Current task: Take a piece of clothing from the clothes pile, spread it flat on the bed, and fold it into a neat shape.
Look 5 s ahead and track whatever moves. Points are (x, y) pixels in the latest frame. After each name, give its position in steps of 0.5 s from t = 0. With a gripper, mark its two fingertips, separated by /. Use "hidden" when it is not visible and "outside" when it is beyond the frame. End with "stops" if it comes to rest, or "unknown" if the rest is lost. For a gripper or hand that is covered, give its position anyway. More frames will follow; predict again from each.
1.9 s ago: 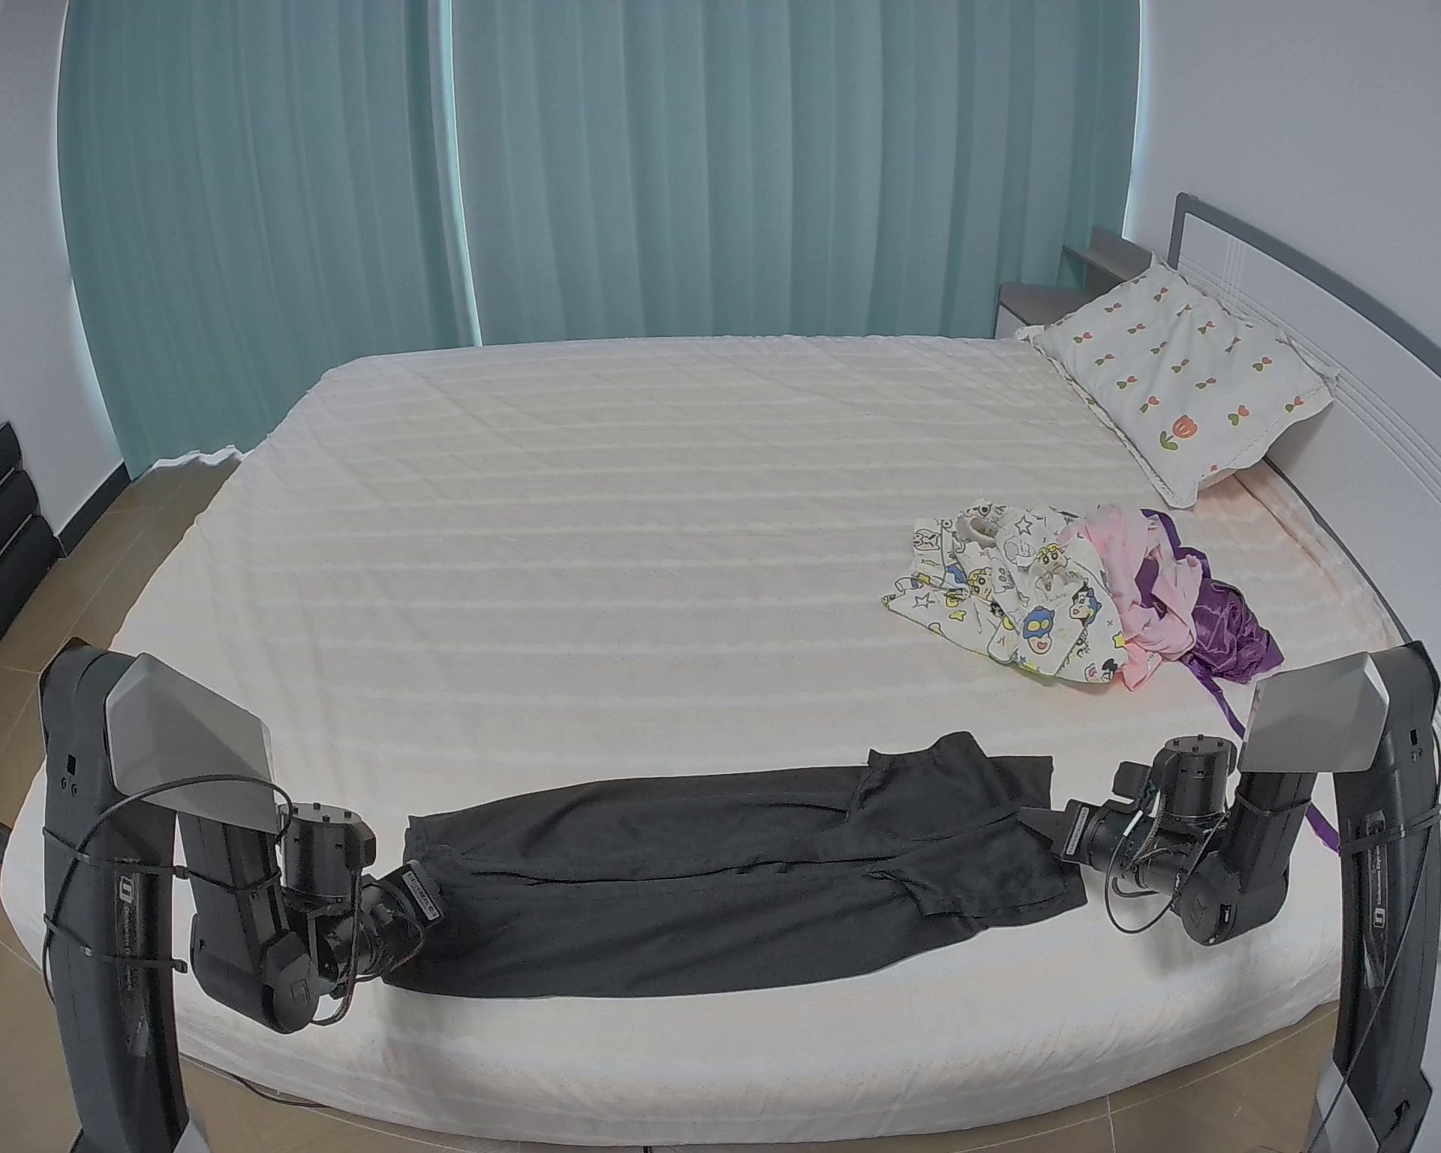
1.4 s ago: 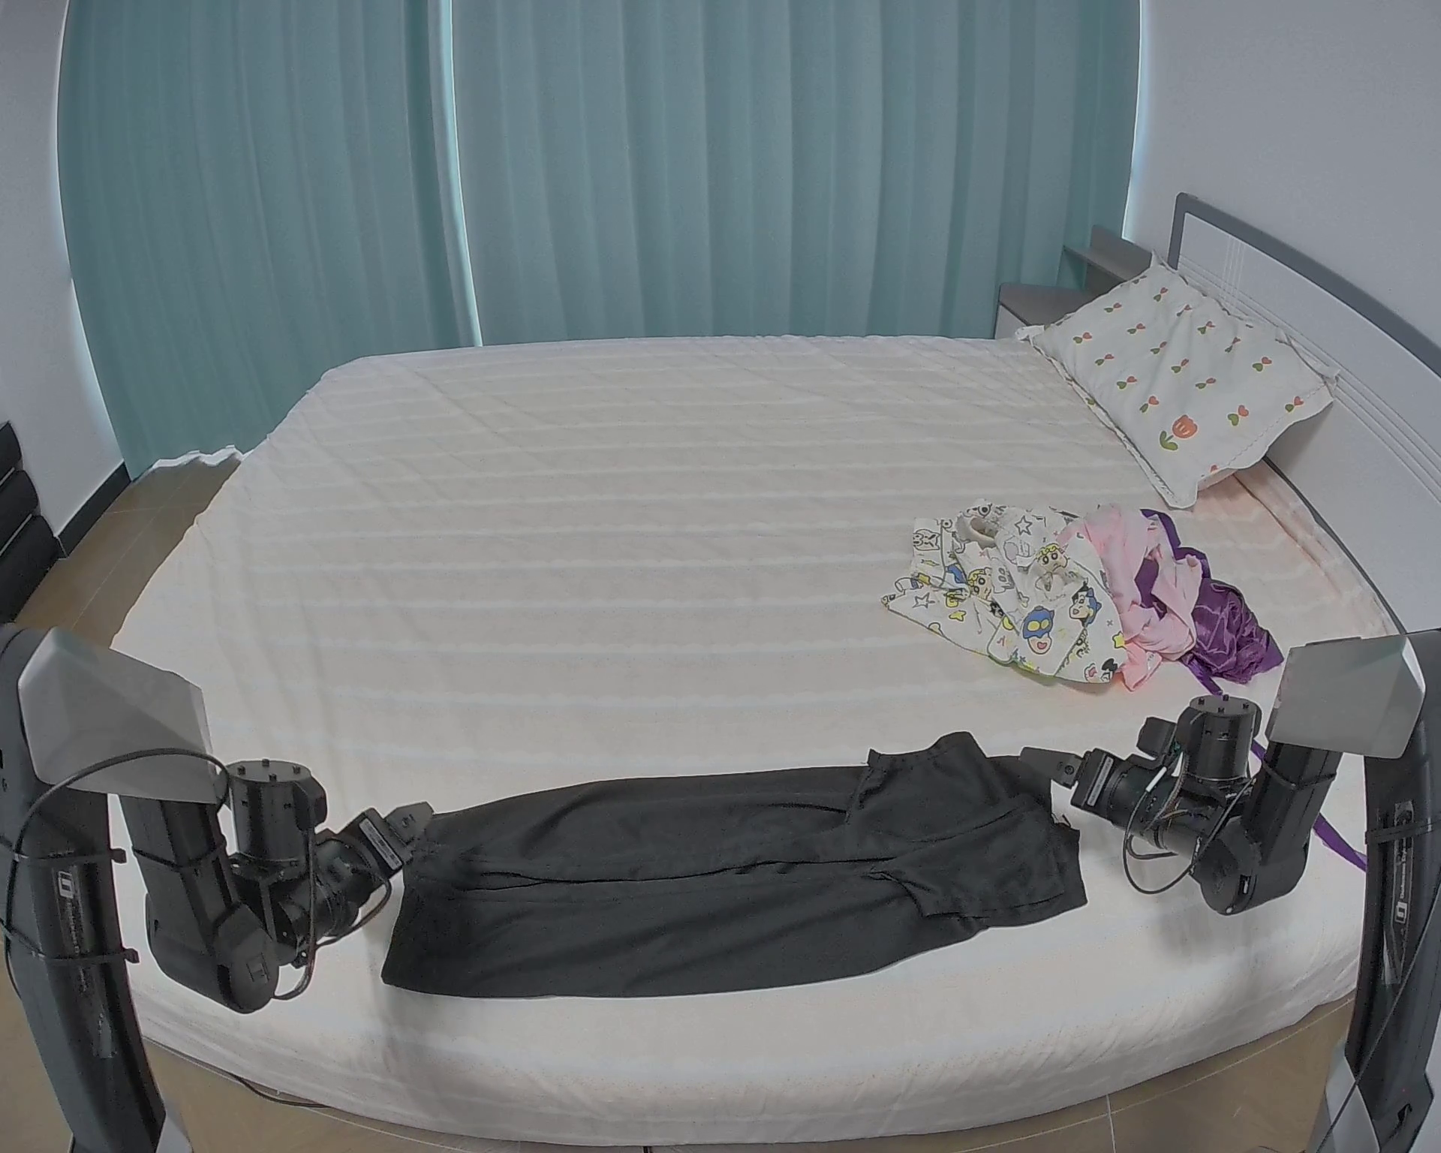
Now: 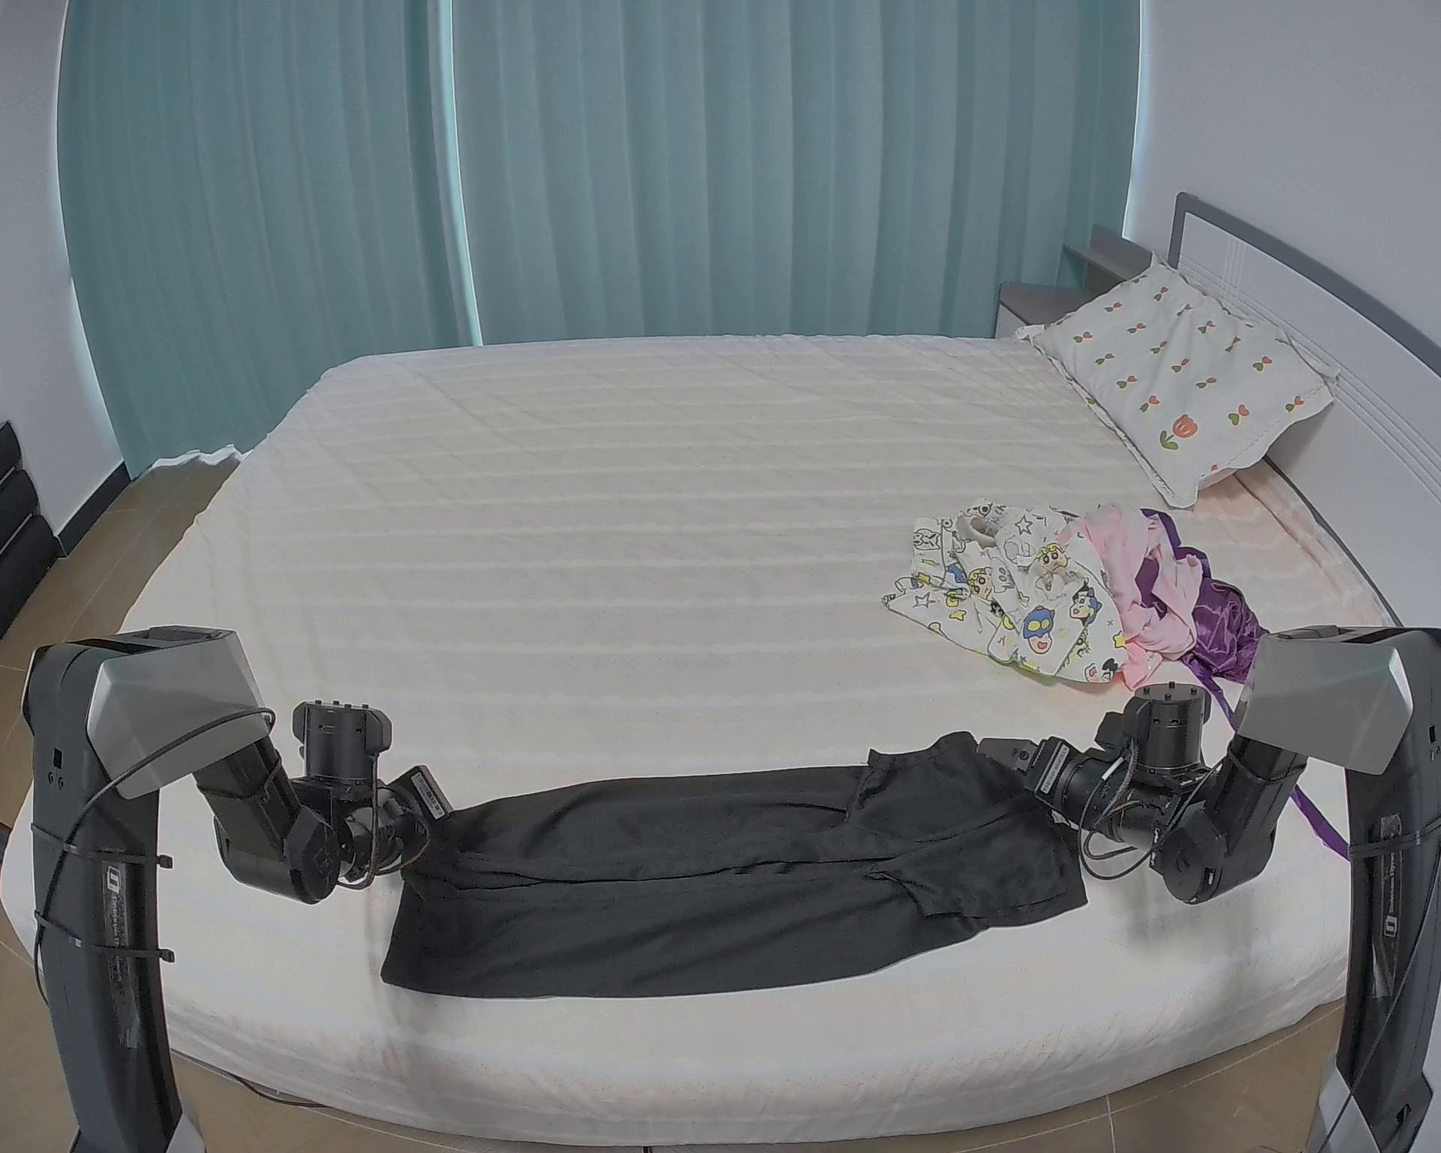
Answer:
robot's left gripper: (424, 807)/(427, 805) (399, 794)/(402, 791) (396, 799)/(409, 787) (372, 820)/(427, 759) stops
robot's right gripper: (984, 743)/(1040, 781) (986, 751)/(1043, 789) (985, 748)/(1041, 786) (928, 733)/(991, 768) (828, 743)/(900, 771) (787, 704)/(850, 742) (904, 714)/(972, 743) (955, 738)/(1019, 762) (973, 777)/(993, 782) (1002, 789)/(1006, 790) (970, 776)/(1017, 788)

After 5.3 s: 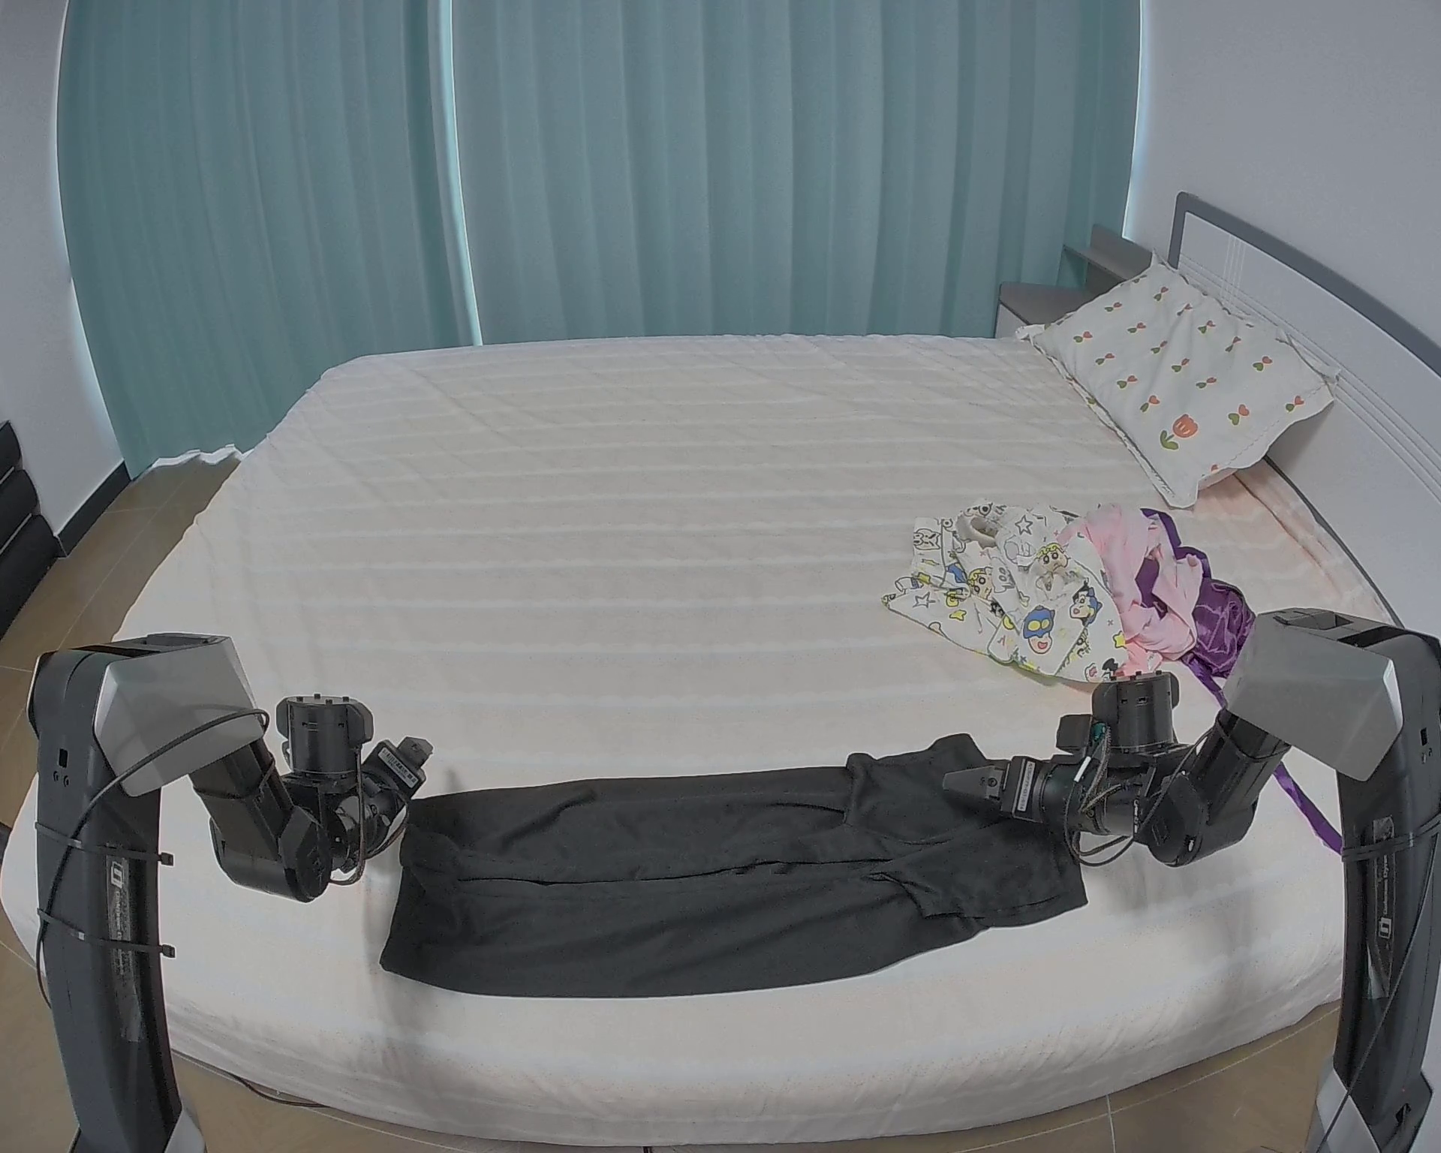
robot's left gripper: (372, 814)/(425, 749) (372, 813)/(425, 749) (372, 815)/(425, 750) (372, 814)/(424, 750) (372, 810)/(427, 746) (375, 828)/(455, 800) (342, 876)/(429, 867) (309, 853)/(395, 839) (359, 846)/(445, 828) (390, 865)/(473, 850) (405, 867)/(488, 855)
robot's right gripper: (948, 777)/(1012, 794) (983, 797)/(986, 798) (1008, 801)/(1011, 802) (1019, 807)/(1025, 810) (1002, 772)/(1062, 803) (1007, 754)/(1064, 792) (1004, 762)/(1061, 798) (998, 769)/(1056, 805) (998, 769)/(1056, 804) (989, 771)/(1048, 806) (985, 768)/(1043, 804)

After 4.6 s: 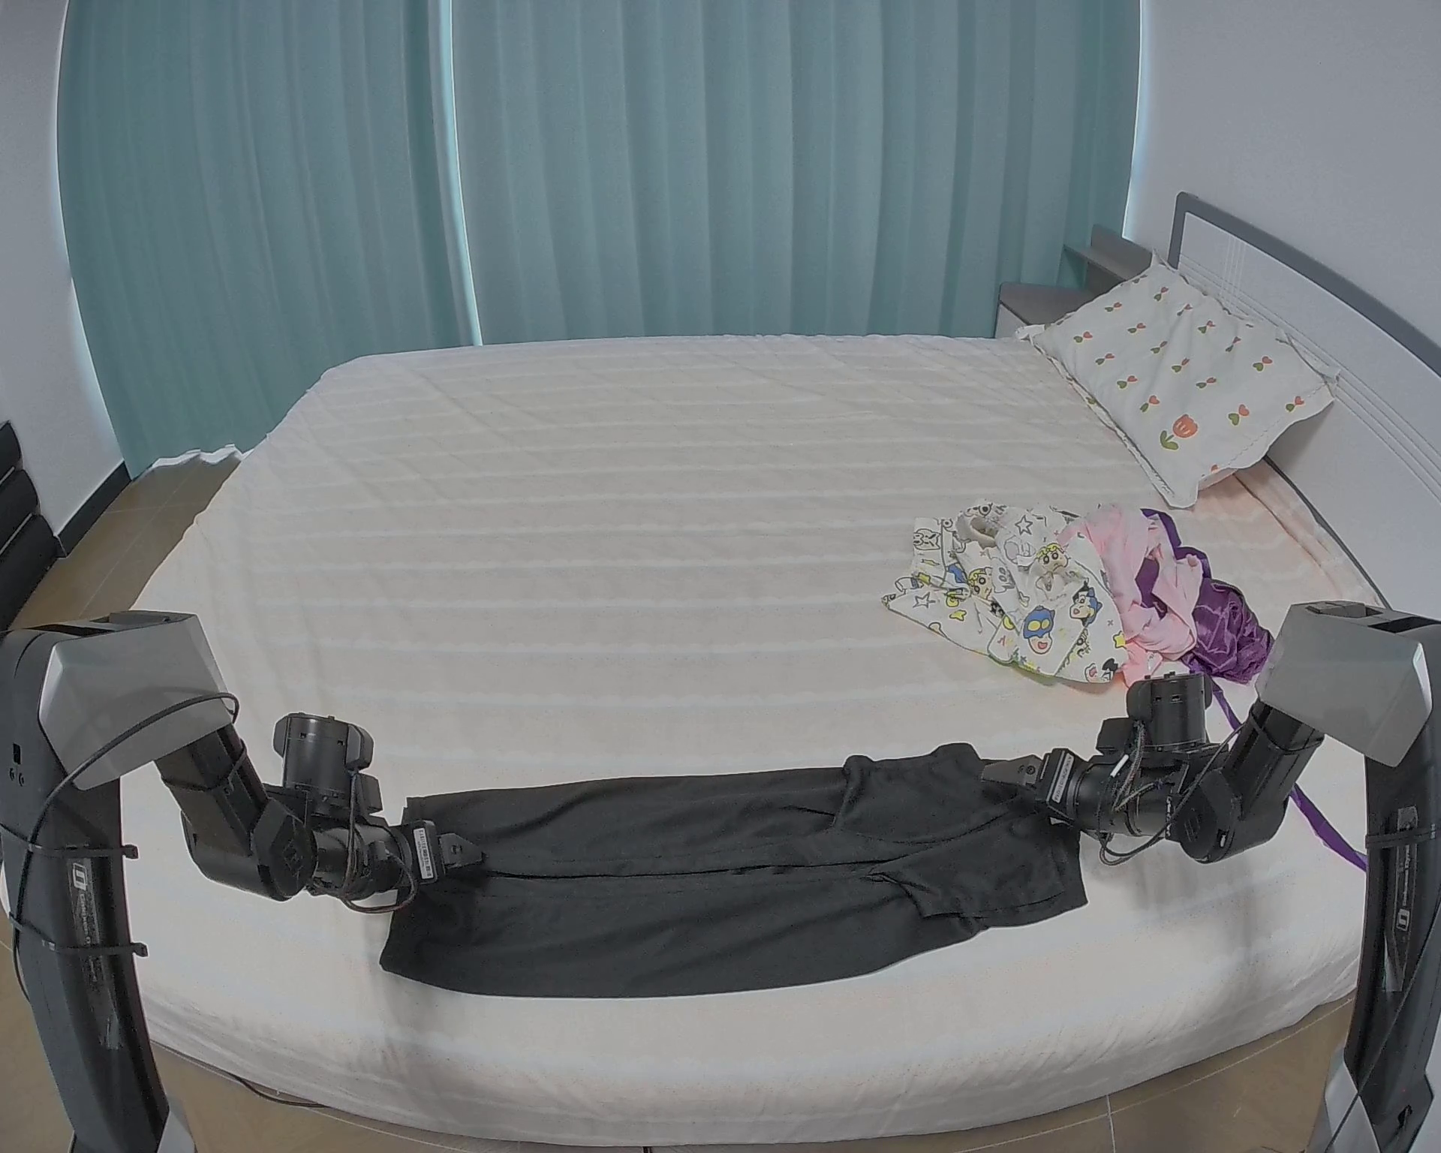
black garment: (723, 874) (723, 874) (722, 874) (713, 877) (705, 879) (706, 881) (709, 882) (699, 882) (635, 878) (571, 875) (559, 883)
robot's left gripper: (392, 868)/(475, 854) (412, 867)/(495, 856) (448, 866)/(453, 865) (391, 835)/(397, 834) (362, 819)/(367, 818) (430, 820)/(437, 819) (522, 831)/(530, 830) (565, 818)/(573, 817) (623, 812)/(631, 811) (655, 800)/(663, 798) (617, 792)/(720, 748)
robot's right gripper: (988, 771)/(1046, 807) (985, 767)/(1043, 804) (990, 752)/(1046, 793) (1001, 738)/(1056, 784) (1034, 749)/(1081, 803) (1042, 770)/(1084, 827) (1048, 770)/(1089, 828) (1056, 769)/(1095, 827) (1057, 770)/(1097, 828) (1055, 778)/(1095, 835) (1051, 782)/(1092, 839)

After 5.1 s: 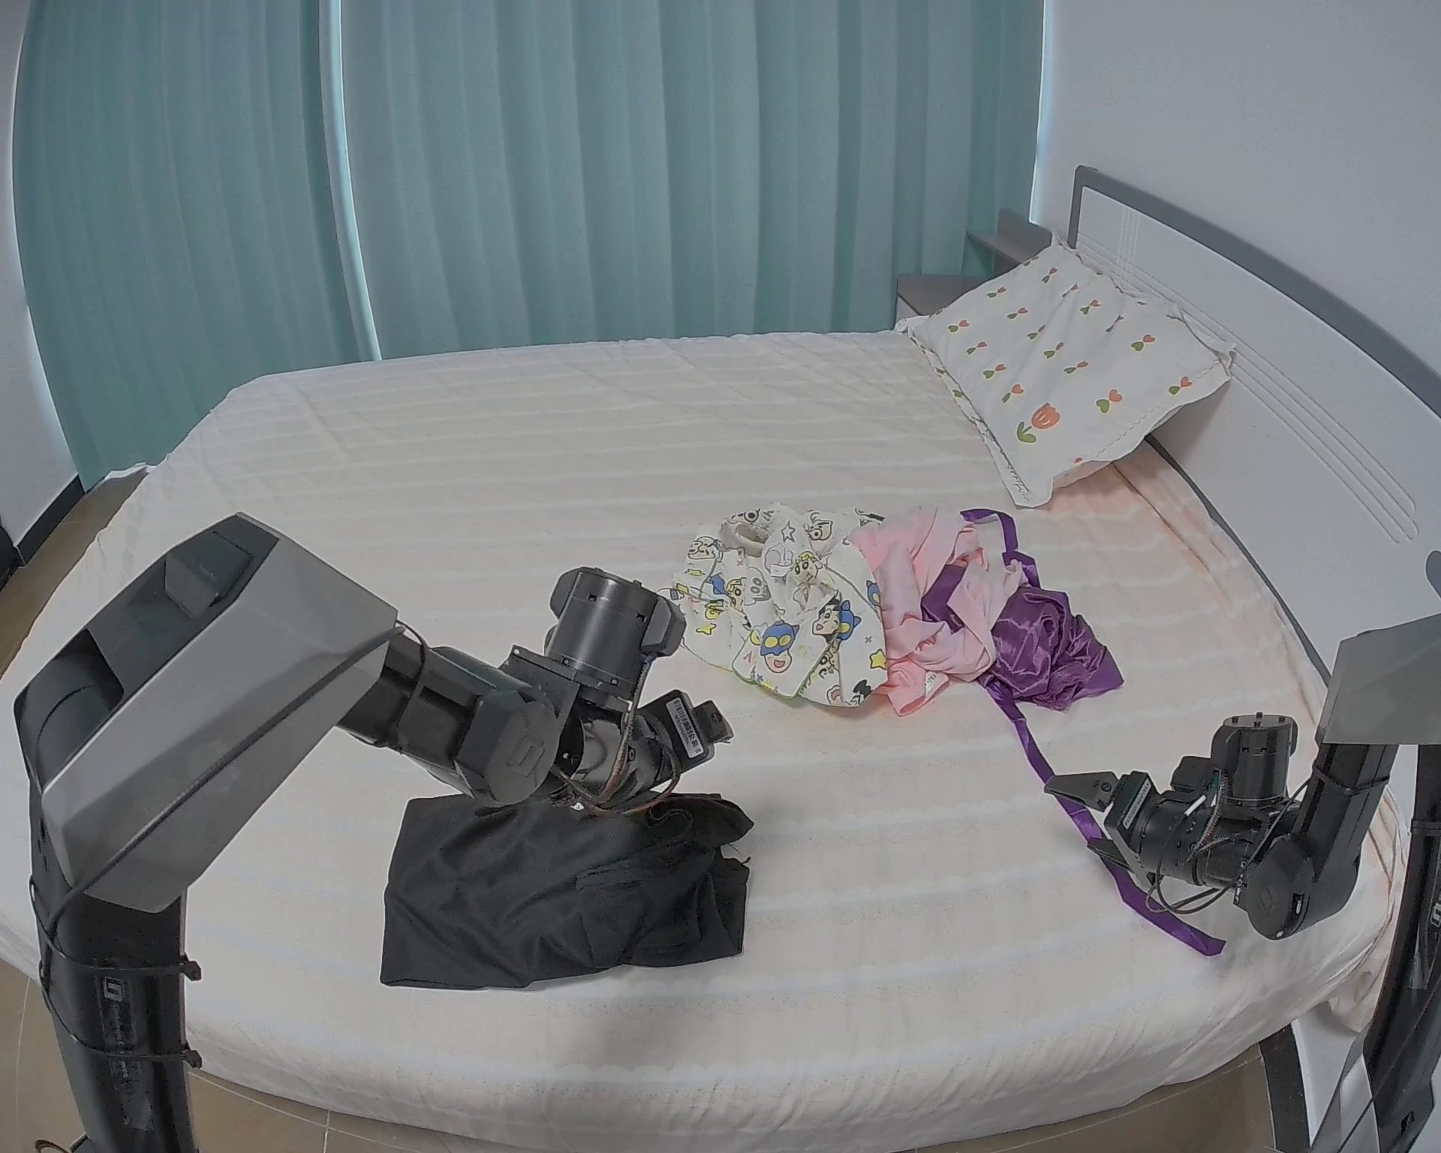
black garment: (558, 885) (561, 865) (562, 852) (563, 847) (629, 852) (705, 858) (779, 863) (808, 865) stops
robot's left gripper: (620, 786)/(722, 735) (570, 860)/(662, 791) (521, 862)/(592, 777) (511, 878)/(575, 788) (502, 862)/(558, 769) (505, 877)/(558, 783) (508, 887)/(563, 795) stops
robot's right gripper: (1051, 783)/(1092, 839) (1047, 791)/(1088, 847) (1032, 810)/(1074, 863) (1017, 825)/(1062, 875) (1009, 800)/(1053, 849) (927, 781)/(984, 824) (812, 768)/(878, 807) (877, 683)/(937, 729) (926, 687)/(983, 733) (889, 796)/(975, 808) (878, 856)/(974, 836)

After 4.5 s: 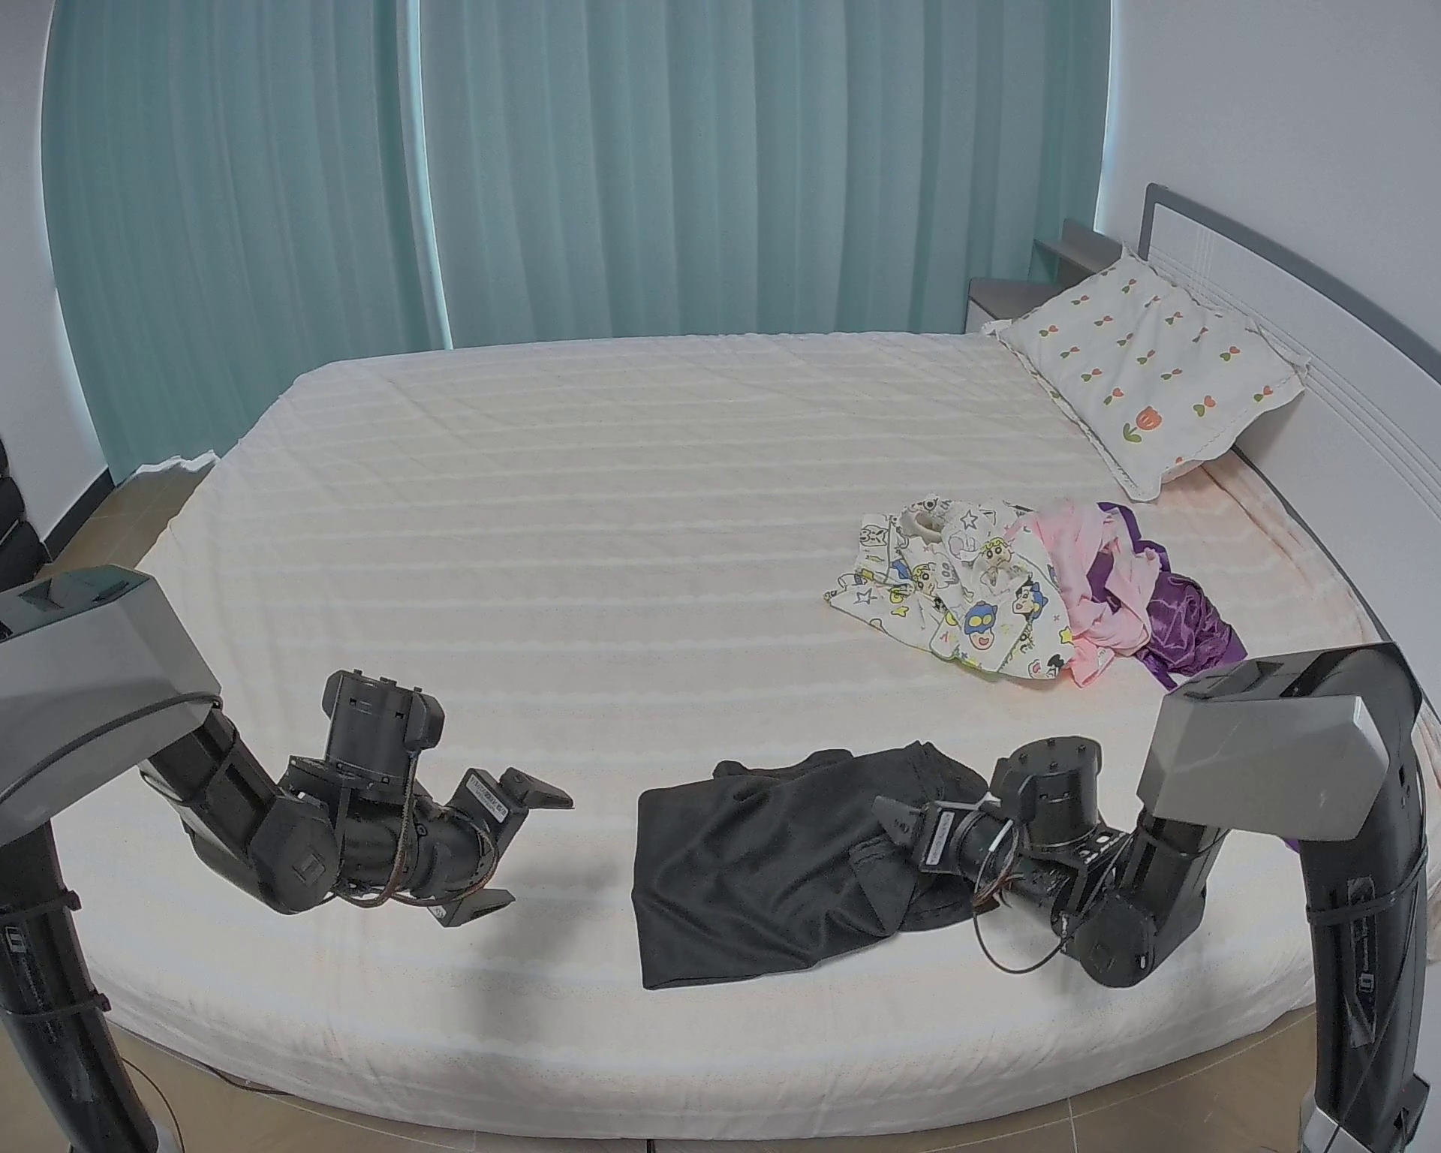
robot's right gripper: (889, 796)/(975, 808) (878, 856)/(974, 836) (929, 852)/(1024, 833) (986, 846)/(1080, 831) (968, 801)/(1062, 797) (944, 851)/(1037, 841) (986, 877)/(1081, 858) (954, 788)/(1042, 792) (901, 708)/(967, 736) (888, 739)/(946, 764) (951, 746)/(953, 747)

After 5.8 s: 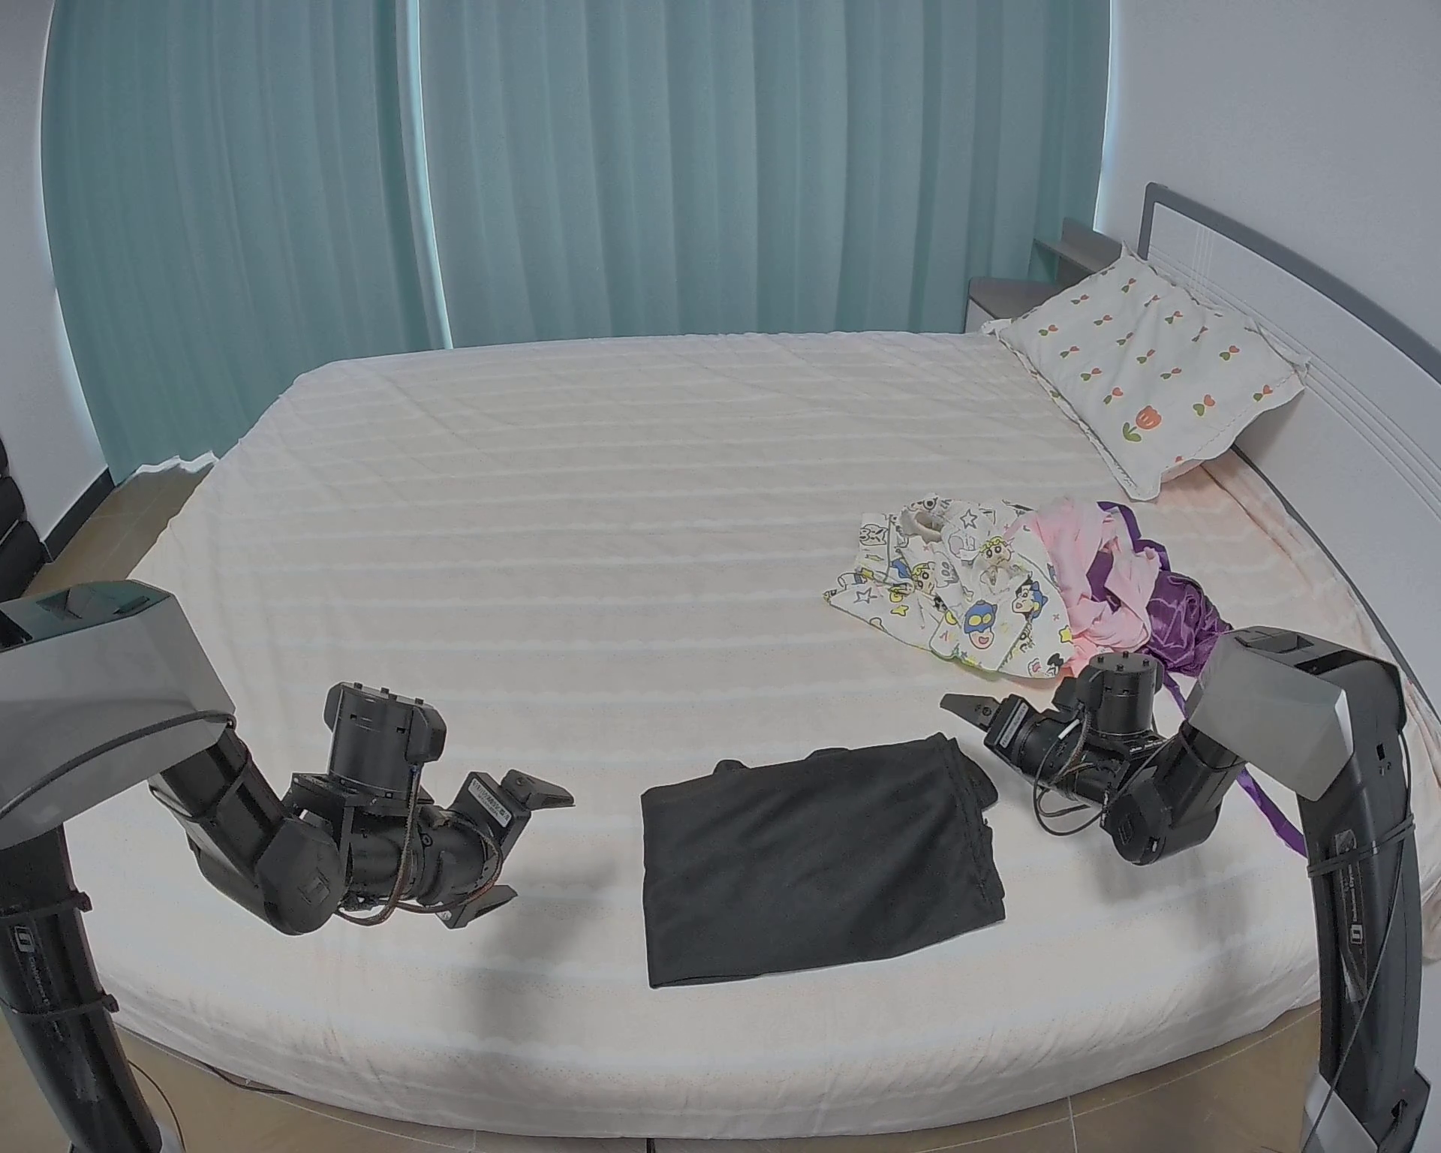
robot's right gripper: (949, 699)/(995, 738) (950, 793)/(1009, 826) (938, 849)/(1003, 867) (978, 895)/(986, 896) (1013, 911)/(1019, 911) (967, 838)/(1034, 851) (929, 743)/(990, 778) (957, 755)/(961, 758) (959, 744)/(975, 755) (976, 720)/(1034, 765) (1007, 739)/(1057, 796)

